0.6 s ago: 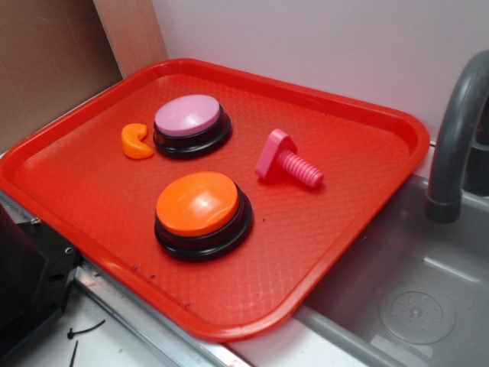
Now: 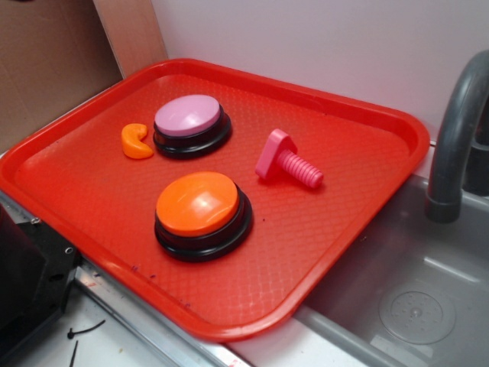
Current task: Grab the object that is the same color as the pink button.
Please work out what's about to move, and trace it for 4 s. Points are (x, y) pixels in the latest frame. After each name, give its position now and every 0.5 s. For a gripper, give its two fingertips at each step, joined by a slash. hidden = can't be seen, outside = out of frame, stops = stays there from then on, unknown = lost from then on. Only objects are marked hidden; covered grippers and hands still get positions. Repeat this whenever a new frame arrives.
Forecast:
pink toy bolt: (287, 160) (287, 160) (287, 160) (287, 160) (285, 160) (281, 162) (278, 164) (223, 95) (187, 29)
robot's right gripper: outside (81, 14)/(142, 15) (206, 62)/(267, 60) (261, 120)/(319, 125) (278, 150)/(334, 160) (289, 157)/(330, 163) (291, 161)/(316, 165) (256, 92)/(281, 94) outside

